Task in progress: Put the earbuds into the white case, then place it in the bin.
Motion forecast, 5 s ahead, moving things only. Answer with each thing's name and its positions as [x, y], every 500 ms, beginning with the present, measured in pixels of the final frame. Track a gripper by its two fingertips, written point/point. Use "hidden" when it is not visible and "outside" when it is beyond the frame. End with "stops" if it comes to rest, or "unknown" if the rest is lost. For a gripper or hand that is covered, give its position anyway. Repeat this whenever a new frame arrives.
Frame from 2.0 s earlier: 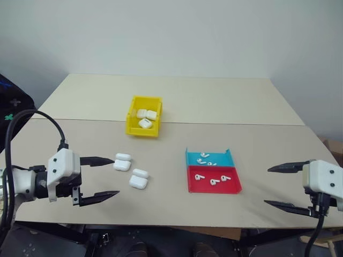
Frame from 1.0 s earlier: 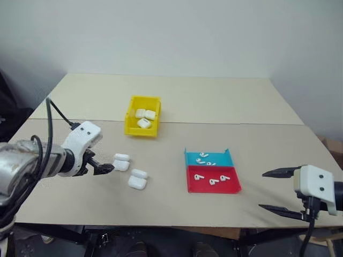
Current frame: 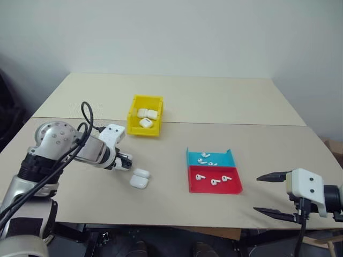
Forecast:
white earbud case: [123, 162] [123, 162] [124, 162] [118, 147] [141, 124] [148, 148] [152, 162] stops
left gripper: [119, 155]/[131, 164] [120, 158]/[133, 167] [118, 162]/[131, 167] [112, 148]/[126, 154] [135, 122]/[152, 134] [142, 143]/[158, 161] [147, 155]/[162, 177] stops
right gripper: [256, 179]/[253, 208] [257, 179]/[252, 207] [257, 179]/[252, 207] [259, 176]/[254, 204] [240, 161]/[244, 192] [230, 167]/[232, 189] [222, 172]/[224, 186] [221, 174]/[223, 185] stops

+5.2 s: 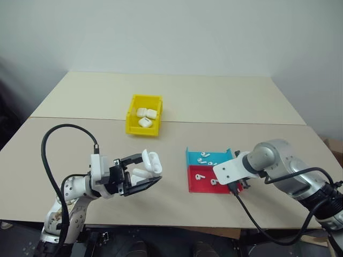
white earbud case: [152, 163] [152, 163] [152, 164] [155, 161] [170, 151] [180, 152] [180, 153] [180, 153] [181, 153] [180, 156] [178, 162]
white earbud: hidden hidden hidden hidden [221, 121] [220, 99] [197, 120] [185, 137] [185, 140] [184, 149] [183, 155]
left gripper: [148, 156]/[162, 177] [148, 156]/[162, 177] [148, 157]/[162, 178] [151, 154]/[165, 176] [166, 143]/[181, 170] [175, 143]/[191, 171] [176, 143]/[191, 172] [176, 143]/[191, 172] [177, 144]/[192, 173] [176, 147]/[190, 176] [174, 152]/[187, 182]
right gripper: [222, 175]/[224, 183] [222, 175]/[224, 182] [222, 176]/[224, 181] [221, 165]/[222, 171] [220, 115]/[217, 124] [221, 90]/[217, 102] [197, 112]/[194, 124] [184, 129]/[181, 141] [186, 125]/[181, 145] [190, 122]/[186, 153] [193, 130]/[193, 158]

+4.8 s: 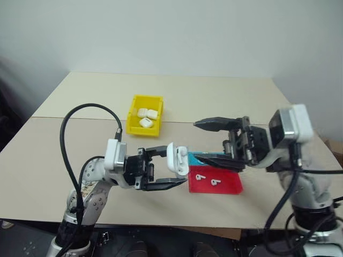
white earbud case: [178, 160] [178, 166] [179, 168] [181, 168] [182, 169] [182, 169] [168, 168] [159, 165] [160, 163] [163, 171] [162, 179]
white earbud: [183, 153] [183, 159] [184, 160] [185, 159] [186, 159] [186, 160] [173, 160] [168, 154] [150, 151] [140, 149] [143, 149]
left gripper: [174, 150]/[187, 179] [175, 155]/[186, 186] [176, 155]/[187, 186] [178, 156]/[188, 187] [179, 157]/[188, 188] [179, 157]/[189, 188] [166, 159]/[175, 185] [158, 158]/[163, 176] [157, 155]/[167, 177] [160, 161]/[171, 187] [159, 168]/[169, 196]
right gripper: [193, 124]/[193, 155] [191, 138]/[193, 162] [186, 149]/[189, 167] [185, 152]/[187, 164] [185, 153]/[186, 163] [185, 153]/[188, 163] [185, 159]/[184, 165] [180, 160]/[178, 165] [204, 169]/[205, 180] [214, 173]/[217, 187] [211, 176]/[213, 187]

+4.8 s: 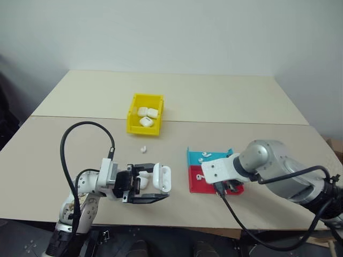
white earbud case: [162, 178] [161, 179] [162, 179] [162, 179] [163, 178] [163, 178] [166, 172] [174, 161] [180, 158] stops
white earbud: hidden hidden hidden hidden hidden hidden [215, 162] [213, 117] [204, 126] [194, 140] [187, 147]
left gripper: [159, 168]/[169, 195] [159, 169]/[169, 197] [159, 169]/[169, 196] [159, 169]/[169, 195] [160, 168]/[169, 195] [160, 168]/[170, 194] [162, 163]/[173, 189] [169, 152]/[184, 181] [175, 147]/[189, 178] stops
right gripper: [211, 175]/[214, 187] [211, 177]/[213, 187] [211, 177]/[213, 186] [211, 178]/[213, 186] [211, 179]/[213, 185] [212, 179]/[214, 184] [214, 165]/[214, 171] [215, 112]/[209, 121] [206, 120]/[200, 131] [194, 134]/[190, 145] [187, 141]/[183, 153]

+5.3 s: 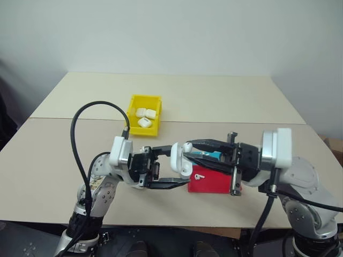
white earbud case: [182, 160] [171, 175] [158, 192] [160, 192] stops
white earbud: [186, 148] [175, 166] [161, 185] stops
left gripper: [177, 150]/[191, 181] [168, 164]/[178, 193] [155, 181]/[163, 208] [157, 182]/[166, 209] [159, 181]/[168, 207] stops
right gripper: [186, 142]/[183, 154] [196, 138]/[193, 152] [209, 133]/[208, 146] [204, 143]/[207, 154] [200, 149]/[204, 158] [198, 150]/[202, 158] stops

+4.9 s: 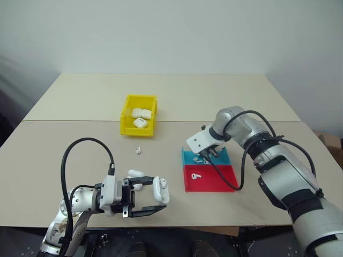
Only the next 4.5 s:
white earbud case: [161, 191] [161, 191] [163, 184] [175, 156] [185, 143] [186, 142] [186, 142] [186, 145] stops
white earbud: [163, 183] [163, 183] [165, 176] [177, 149] [187, 136] [189, 135] [189, 135] [189, 138] stops
white earbud: hidden hidden [200, 140] [218, 111] [213, 120] [201, 135] [193, 143] [193, 148] [191, 150] [191, 152]
left gripper: [159, 180]/[167, 206] [159, 180]/[167, 206] [160, 174]/[169, 200] [171, 147]/[184, 171] [180, 136]/[193, 160] [182, 135]/[195, 159] [182, 135]/[195, 158] [182, 138]/[195, 161] stops
right gripper: [199, 152]/[200, 156] [199, 152]/[200, 156] [197, 139]/[199, 146] [218, 103]/[216, 108] [216, 111]/[213, 114] [204, 126]/[201, 129] [196, 135]/[193, 139] [196, 140]/[193, 143] [193, 142]/[191, 145] [210, 138]/[205, 142]

